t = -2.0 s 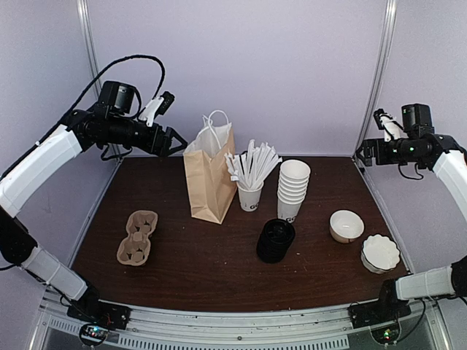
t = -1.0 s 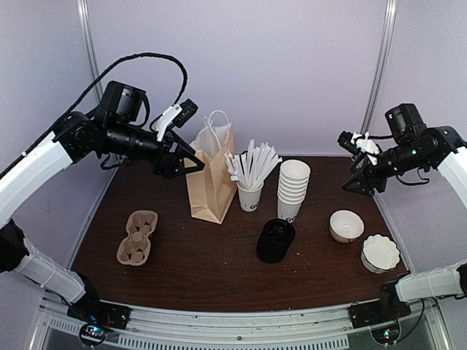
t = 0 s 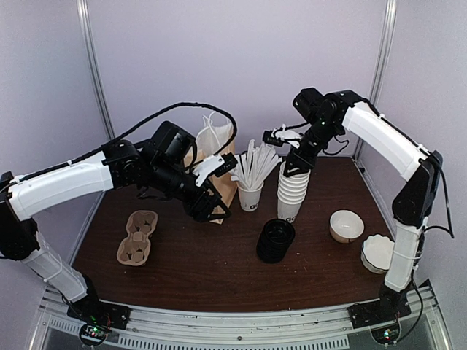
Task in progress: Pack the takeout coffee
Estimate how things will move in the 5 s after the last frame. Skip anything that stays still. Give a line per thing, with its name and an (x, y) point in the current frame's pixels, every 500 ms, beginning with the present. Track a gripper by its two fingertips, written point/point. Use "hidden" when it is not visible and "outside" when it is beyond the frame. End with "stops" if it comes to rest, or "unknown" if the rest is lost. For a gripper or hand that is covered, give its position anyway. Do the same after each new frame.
white paper cup: (293, 179) (293, 179) (294, 179) (300, 176) (308, 173) (305, 169) (299, 165) (292, 164) (230, 242) (232, 253) (230, 258)
stack of white paper cups: (292, 194) (292, 194) (293, 193) (297, 194) (304, 195) stops
robot's left gripper: (220, 199)/(230, 216) (221, 199)/(231, 216) (220, 196)/(230, 214) (225, 179)/(243, 188) (252, 182)/(272, 184) (274, 180)/(292, 176) (282, 176)/(302, 177) (193, 130)/(218, 136) (138, 136)/(163, 139) (142, 145)/(167, 151) (145, 149)/(170, 155)
robot's right gripper: (287, 175)/(289, 169) (290, 179)/(292, 176) (292, 178)/(293, 178) (300, 171)/(300, 171) (309, 169)/(309, 169) (310, 167)/(310, 167) (326, 140)/(326, 140) (298, 167)/(298, 167) (234, 239)/(234, 239) (232, 257)/(232, 257) (231, 266)/(231, 265)

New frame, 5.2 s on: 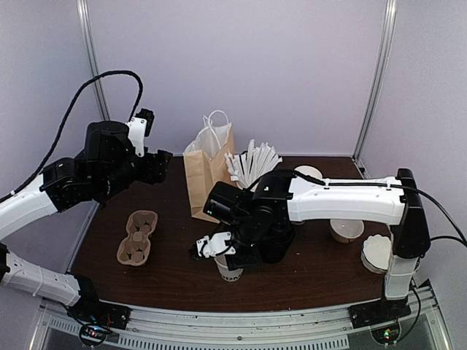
black cup lid: (279, 232) (279, 232) (279, 232) (279, 232) (279, 232) (279, 232) (277, 225) (271, 203) (265, 181) (264, 145) (253, 144)
robot's left gripper: (146, 150)/(171, 156) (179, 151)/(198, 161) (200, 166)/(218, 180) (191, 174)/(212, 187) (188, 176)/(209, 190) (187, 177)/(208, 190) (187, 176)/(207, 189) (187, 175)/(207, 188) (185, 170)/(206, 182) (208, 158)/(229, 181) (240, 147)/(257, 176)
robot's right gripper: (231, 270)/(229, 260) (272, 199)/(270, 183) (312, 226)/(310, 215) (300, 244)/(295, 235) (293, 245)/(286, 235) (292, 246)/(286, 238) (290, 244)/(288, 241) (287, 235)/(286, 233) (282, 228)/(281, 227) (265, 156)/(265, 156) (260, 144)/(259, 144)

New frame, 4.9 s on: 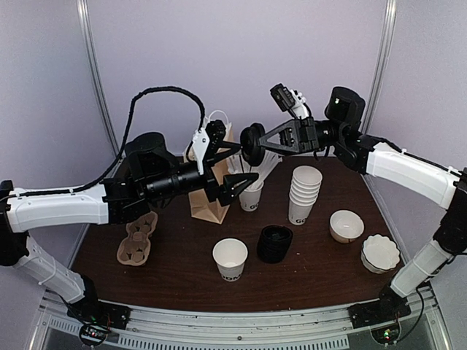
black cup lid: (252, 144) (254, 145) (254, 147) (255, 149) (236, 166) (217, 183) (218, 218) (226, 233) (228, 243) (229, 248) (230, 249)
robot's left gripper: (240, 148)/(257, 177) (235, 133)/(254, 164) (241, 139)/(259, 168) (244, 140)/(259, 165) (241, 141)/(255, 162) (208, 170)/(219, 192) (210, 207)/(217, 230) (221, 221)/(226, 245) (223, 232)/(226, 255) (223, 235)/(227, 258) (224, 237)/(227, 261)
robot's right gripper: (259, 145)/(258, 145) (263, 144)/(262, 145) (263, 146)/(262, 146) (263, 148)/(262, 149) (281, 146)/(265, 150) (308, 170)/(317, 156) (310, 189)/(319, 174) (308, 196)/(316, 179) stops

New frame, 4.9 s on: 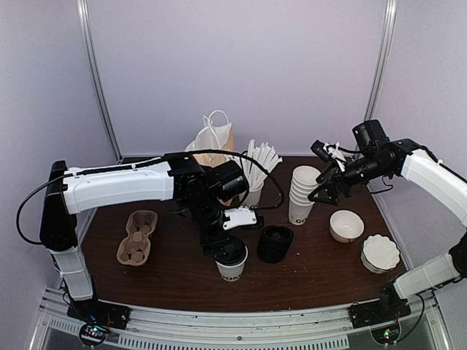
robot's left gripper: (224, 237)/(227, 260) (228, 238)/(231, 262) (226, 240)/(228, 264) (226, 240)/(229, 267) (224, 228)/(227, 260) (205, 195)/(222, 212) (214, 225)/(232, 231) (214, 228)/(231, 232) (211, 234)/(228, 237) (214, 234)/(229, 236) (216, 236)/(229, 238)
robot's right gripper: (309, 199)/(317, 181) (309, 199)/(316, 182) (309, 200)/(316, 183) (309, 201)/(315, 183) (310, 200)/(317, 182) (288, 229)/(285, 210) (268, 276)/(260, 265) (256, 272)/(248, 259) (249, 272)/(242, 260) (247, 275)/(240, 264) (244, 277)/(238, 266)

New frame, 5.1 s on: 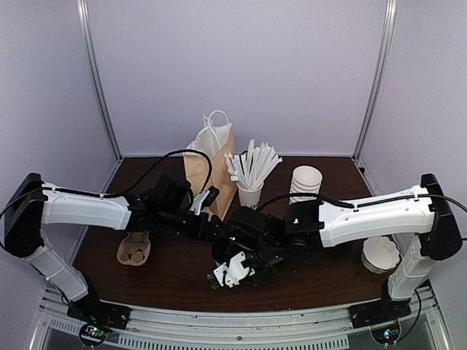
robot's left gripper: (217, 236)/(230, 237) (211, 233)/(224, 237) (207, 205)/(224, 210) (182, 249)/(197, 249) (195, 253)/(210, 250) (196, 253)/(211, 249) (197, 266)/(212, 265) (202, 266)/(217, 265) (208, 272)/(220, 267) (215, 279)/(226, 272) (202, 246)/(219, 245)
robot's right gripper: (243, 276)/(237, 265) (246, 276)/(237, 261) (252, 251)/(247, 236) (246, 242)/(246, 234) (240, 244)/(241, 237) (237, 247)/(238, 241) (236, 248)/(238, 240) (236, 248)/(238, 241) (238, 249)/(240, 242) (238, 250)/(240, 242) (240, 237)/(242, 228)

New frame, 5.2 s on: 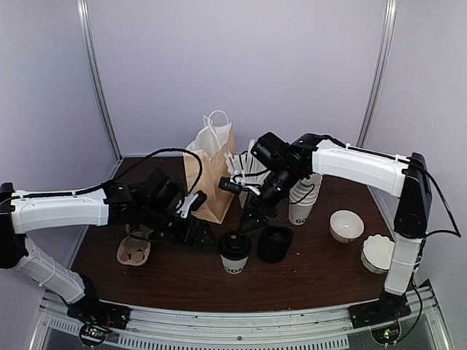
white paper cup: (234, 253) (233, 253) (233, 253) (233, 253) (233, 253) (233, 253) (233, 253) (233, 255) (233, 259) (269, 264) (304, 266)
black cup lid: (234, 245) (233, 245) (233, 245) (233, 245) (233, 245) (233, 245) (233, 245) (234, 247) (234, 253) (270, 256) (306, 257)
robot's left gripper: (198, 241)/(216, 243) (190, 224)/(208, 238) (219, 201)/(233, 224) (239, 202)/(253, 226) (216, 173)/(229, 200) (153, 152)/(177, 169) (149, 186)/(172, 202) (150, 187)/(173, 203) (150, 186)/(173, 202) (151, 178)/(174, 194) (155, 177)/(178, 193)
robot's right gripper: (240, 231)/(242, 222) (272, 225)/(270, 206) (302, 233)/(302, 213) (313, 235)/(314, 211) (302, 233)/(301, 210) (273, 239)/(267, 207) (241, 253)/(234, 224) (240, 260)/(233, 234) (235, 261)/(231, 240) (272, 270)/(262, 247) (323, 249)/(320, 229)

